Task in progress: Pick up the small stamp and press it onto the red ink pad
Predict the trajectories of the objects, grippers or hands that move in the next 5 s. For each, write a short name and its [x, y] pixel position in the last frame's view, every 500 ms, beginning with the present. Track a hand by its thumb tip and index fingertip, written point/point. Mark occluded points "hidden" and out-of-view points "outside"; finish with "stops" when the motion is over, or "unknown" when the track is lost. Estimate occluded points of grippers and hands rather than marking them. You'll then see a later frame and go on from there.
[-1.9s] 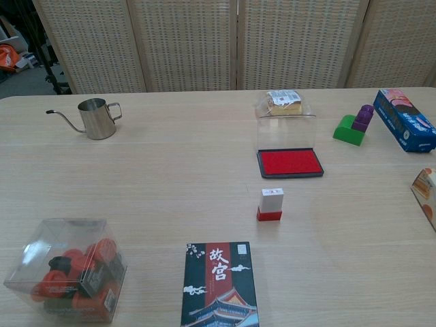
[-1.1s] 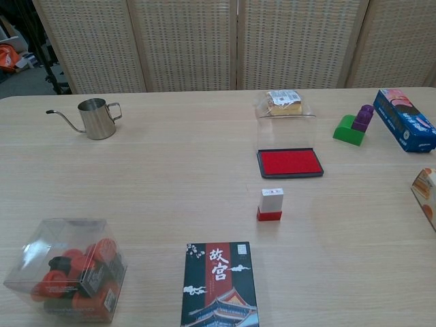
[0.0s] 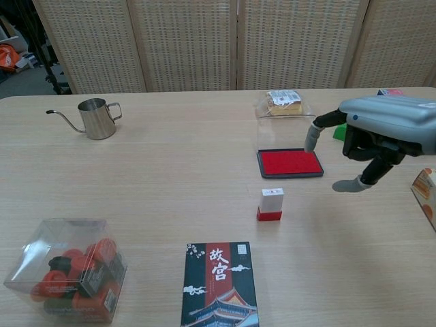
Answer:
small white and red stamp: [270, 205] [270, 205] [270, 205] [270, 205] [270, 205] [270, 205] [270, 205] [270, 199] [285, 158] [293, 143] [291, 145]
silver robot hand: [334, 187]/[308, 150] [294, 191]/[274, 164] [282, 198]/[266, 174] [276, 198]/[261, 177] [270, 203]/[257, 184] [270, 204]/[261, 187] [270, 204]/[264, 191] [270, 196]/[264, 184] [288, 154]/[282, 142] [298, 138]/[293, 128] [295, 141]/[290, 132]

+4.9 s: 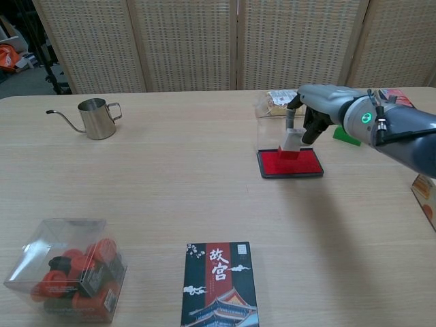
small white and red stamp: [291, 144] [292, 149] [293, 152] [293, 154] [293, 153] [292, 145] [299, 147] [310, 173] [313, 184] [316, 190] [315, 190]
silver robot hand: [295, 140]/[290, 131] [295, 144]/[290, 136] [294, 148]/[290, 140] [292, 152]/[289, 143] [293, 149]/[289, 141] [294, 140]/[289, 131] [302, 143]/[295, 132] [314, 169]/[306, 159] [317, 183]/[308, 172] [320, 193]/[309, 177] [329, 187]/[314, 165]

